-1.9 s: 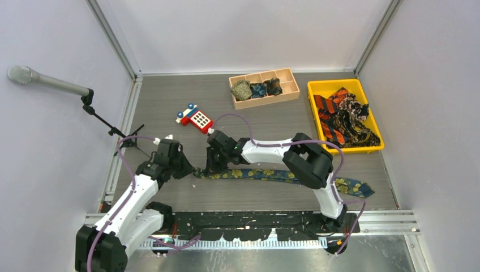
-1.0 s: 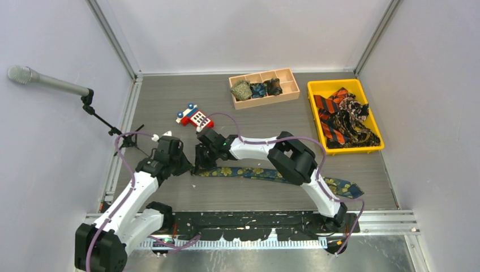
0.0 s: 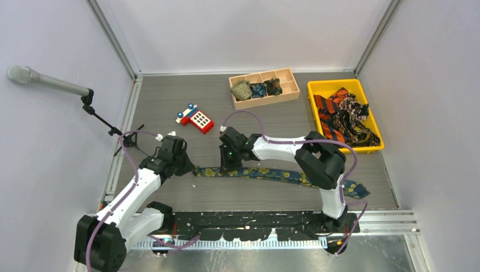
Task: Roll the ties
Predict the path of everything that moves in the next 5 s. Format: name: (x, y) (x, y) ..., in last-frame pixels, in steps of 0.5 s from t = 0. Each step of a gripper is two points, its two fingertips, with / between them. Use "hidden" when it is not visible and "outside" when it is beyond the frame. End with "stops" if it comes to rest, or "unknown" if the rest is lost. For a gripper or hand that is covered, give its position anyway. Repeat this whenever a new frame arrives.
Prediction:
robot's left gripper: (192, 168)/(194, 167) (196, 166)/(197, 165) (204, 167)/(205, 166) (206, 170)/(211, 168) (210, 170)/(212, 169) (209, 168)/(209, 168) (207, 170)/(207, 170) (203, 167)/(205, 166) (199, 171)/(200, 170) stops
robot's right gripper: (221, 172)/(222, 172) (220, 171)/(221, 171) (219, 171)/(220, 171) (219, 171)/(220, 171) (217, 171)/(219, 171) (210, 168)/(212, 168) (209, 170)/(211, 170) (208, 170)/(210, 170) (208, 170)/(209, 170) (204, 169)/(205, 169) (204, 170)/(205, 170)

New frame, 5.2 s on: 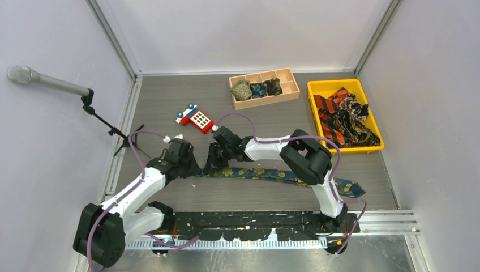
blue floral tie: (281, 177) (281, 177) (281, 177) (281, 177) (281, 177) (281, 177) (281, 177) (280, 177) (277, 177) (273, 177) (271, 177)
robot's right gripper: (205, 172)/(206, 172) (205, 172)/(206, 172) (205, 172)/(206, 172) (205, 172)/(206, 172) (205, 172)/(206, 172) (205, 172)/(206, 172) (204, 172)/(206, 172) (205, 173)/(207, 174) (202, 174)/(204, 174) (196, 172)/(198, 172) (195, 172)/(196, 172)

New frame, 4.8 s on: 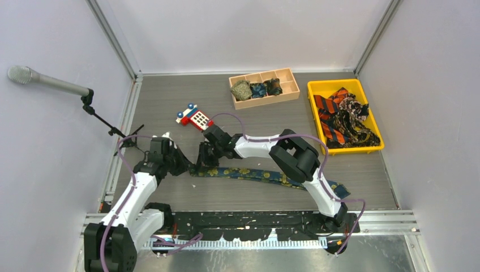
robot's left gripper: (193, 167)/(193, 166) (195, 167)/(195, 167) (196, 167)/(197, 167) (198, 166)/(199, 166) (200, 167)/(201, 167) (202, 169)/(203, 169) (203, 171)/(207, 169) (202, 171)/(209, 169) (204, 171)/(208, 169) stops
robot's right gripper: (195, 172)/(196, 172) (195, 173)/(196, 173) (195, 172)/(197, 173) (199, 172)/(200, 172) (204, 172)/(206, 173) stops

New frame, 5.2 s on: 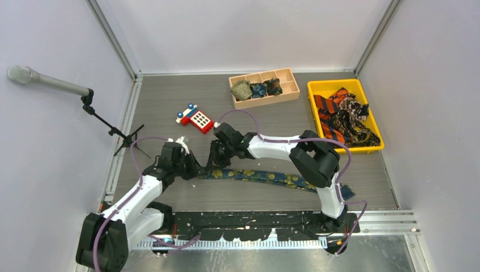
robot's left gripper: (205, 172)/(206, 171) (206, 172)/(206, 172) (202, 172)/(203, 172) (202, 173)/(202, 173) (200, 173)/(202, 172) (188, 171)/(198, 167) (189, 173)/(198, 169) (190, 177)/(197, 171) (195, 174)/(198, 172) stops

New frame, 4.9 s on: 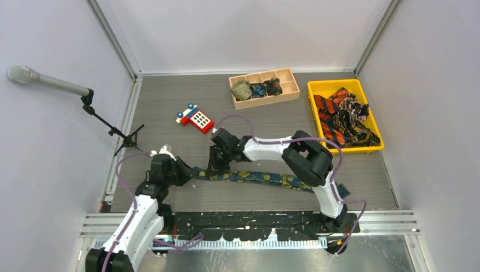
robot's left gripper: (195, 173)/(197, 172) (192, 170)/(194, 169) (189, 168)/(192, 166) (189, 165)/(191, 164) (192, 165)/(195, 164) (196, 165)/(198, 164) (199, 165)/(202, 165) (201, 167)/(204, 166) (203, 168)/(206, 168) (206, 169)/(209, 170) (206, 171)/(211, 171)
robot's right gripper: (207, 175)/(208, 176) (203, 175)/(205, 175) (198, 172)/(200, 172) (195, 170)/(196, 171) (195, 170)/(197, 171) (197, 171)/(199, 171) (203, 171)/(204, 171) (211, 169)/(213, 170) (219, 173)/(221, 174) stops

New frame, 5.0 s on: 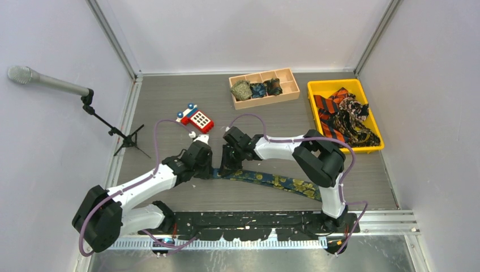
robot's right gripper: (220, 173)/(221, 173) (216, 167)/(218, 167) (210, 166)/(211, 166) (207, 169)/(208, 170) (208, 172)/(210, 172) (208, 172)/(210, 172) (208, 173)/(209, 173) (211, 179)/(213, 180) (213, 176)/(215, 177) (215, 173)/(216, 173) (216, 170)/(217, 171)

